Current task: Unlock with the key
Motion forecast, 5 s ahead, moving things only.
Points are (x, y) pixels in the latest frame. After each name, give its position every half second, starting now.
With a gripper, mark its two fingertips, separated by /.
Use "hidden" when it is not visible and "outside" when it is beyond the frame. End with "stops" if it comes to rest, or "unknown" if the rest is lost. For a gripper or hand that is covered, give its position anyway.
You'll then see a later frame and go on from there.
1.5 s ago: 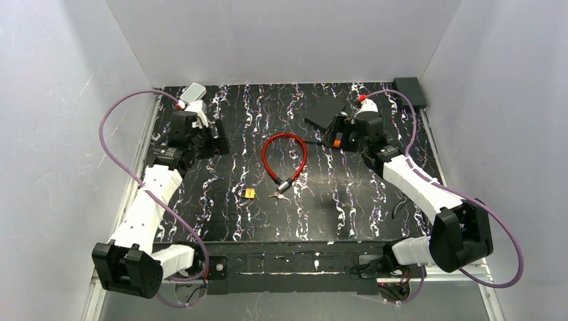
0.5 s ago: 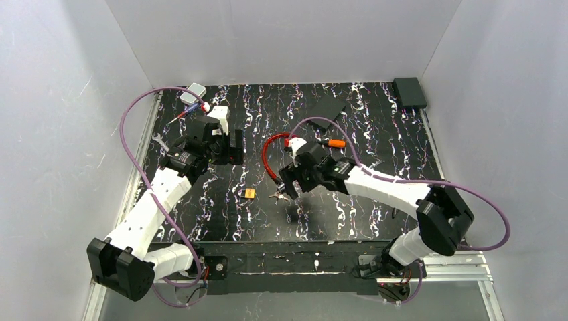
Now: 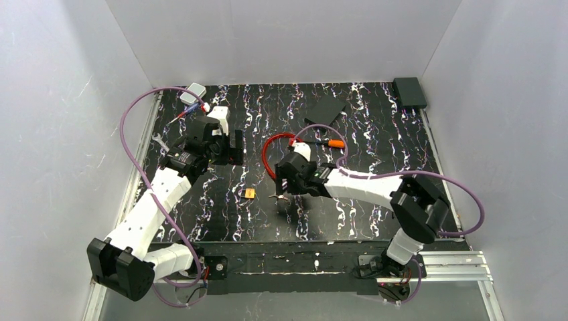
red cable lock: (285, 161) (285, 161) (285, 161) (285, 161) (269, 163) (255, 162) stops
robot's right gripper: (279, 189)/(302, 187) (277, 176)/(301, 179) (286, 172)/(307, 174) (293, 172)/(300, 172) (289, 165)/(291, 164) (268, 158)/(275, 155) (257, 154)/(272, 145) (269, 185)/(280, 171) (270, 202)/(278, 189) (276, 194)/(278, 193) (276, 194)/(277, 193)

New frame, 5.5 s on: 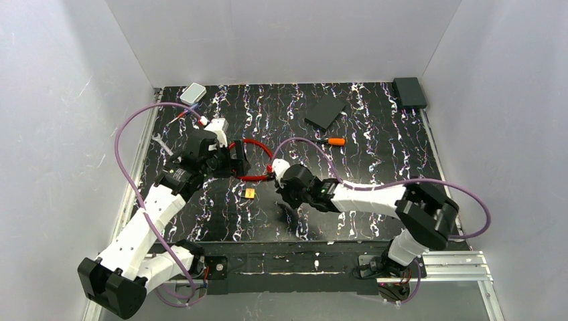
silver keys on a ring: hidden hidden (286, 182) (282, 181) (279, 180) (279, 180) (279, 177) (279, 168) (270, 154) (268, 162) (268, 163)
robot's left gripper: (228, 164)/(249, 165) (252, 176)/(265, 168) (267, 176)/(273, 167) (273, 178)/(277, 171) (274, 179)/(277, 174) (277, 177)/(278, 175) (277, 176)/(277, 176) (277, 157)/(277, 157) (267, 142)/(267, 142) (266, 155)/(266, 155) (267, 156)/(267, 156)
robot's right gripper: (284, 199)/(285, 197) (287, 189)/(288, 188) (285, 189)/(286, 188) (283, 189)/(284, 188) (282, 188)/(283, 187) (282, 188)/(283, 187) (283, 186)/(284, 185) (284, 189)/(304, 171) (284, 177)/(302, 160) (281, 168)/(285, 152) (275, 170)/(277, 156)

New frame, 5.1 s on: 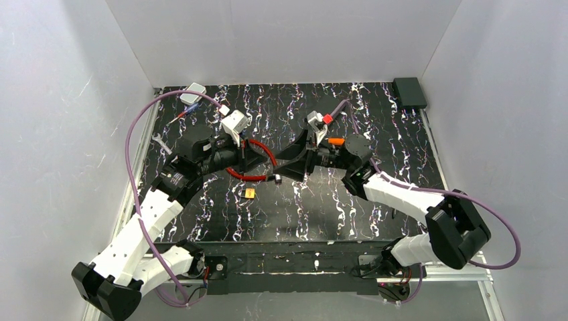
silver keys on a ring: (268, 163) (268, 163) (267, 163) (264, 163) (262, 163) (262, 164) (263, 168) (285, 171) (318, 184) (324, 191) (328, 196)
robot's left gripper: (267, 156)/(267, 156) (267, 156)/(267, 156) (265, 154)/(265, 154) (263, 153)/(263, 153) (262, 152)/(262, 152) (262, 152)/(262, 152) (251, 146)/(266, 155) (241, 148)/(265, 154) (244, 159)/(265, 158) (259, 166)/(277, 164) (268, 169)/(284, 168)
robot's right gripper: (274, 169)/(275, 155) (269, 169)/(270, 158) (264, 169)/(264, 160) (263, 170)/(263, 162) (262, 168)/(262, 163) (262, 165)/(262, 165) (264, 165)/(264, 165) (288, 164)/(288, 164) (319, 178)/(319, 178) (324, 186)/(324, 186) (329, 190)/(329, 190)

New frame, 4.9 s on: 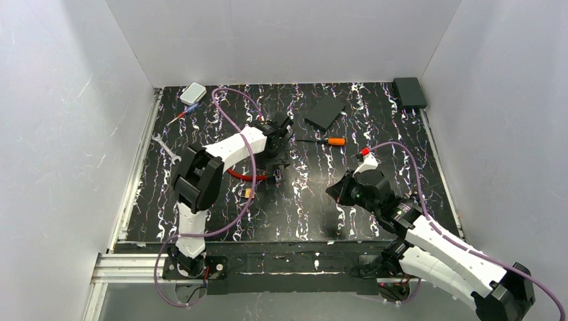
silver keys on a ring: (328, 196) (329, 198) (330, 199) (324, 199) (312, 198) (293, 192) (281, 187) (278, 187) stops
robot's left gripper: (267, 168)/(283, 167) (271, 172)/(282, 171) (277, 170)/(280, 169) (274, 168)/(278, 167) (275, 161)/(278, 160) stops
robot's right gripper: (328, 190)/(328, 190) (330, 191)/(330, 191) (333, 194)/(333, 194) (329, 194)/(329, 194) (313, 191)/(313, 191) (294, 187)/(294, 187) (281, 181)/(281, 181) (279, 182)/(279, 182) (280, 179)/(280, 179) stops

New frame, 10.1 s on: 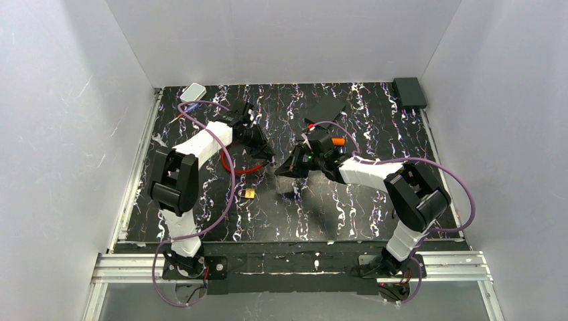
silver keys on a ring: (276, 177) (275, 175) (275, 174) (275, 171) (276, 169) (277, 166) (280, 162) (283, 164) (282, 173) stops
robot's left gripper: (271, 156)/(274, 155) (271, 156)/(274, 154) (270, 155)/(273, 153) (270, 153)/(273, 151) (270, 150)/(273, 148) (272, 147)/(274, 145) (274, 145)/(277, 143) (277, 143)/(280, 142) (276, 158)/(279, 156) stops
robot's right gripper: (276, 172)/(276, 172) (276, 170)/(276, 170) (275, 167)/(275, 167) (275, 165)/(275, 165) (276, 162)/(276, 162) (278, 159)/(278, 159) (281, 156)/(281, 156) (284, 155)/(285, 155) (287, 145)/(295, 149) (280, 162)/(287, 164) (278, 165)/(284, 167)

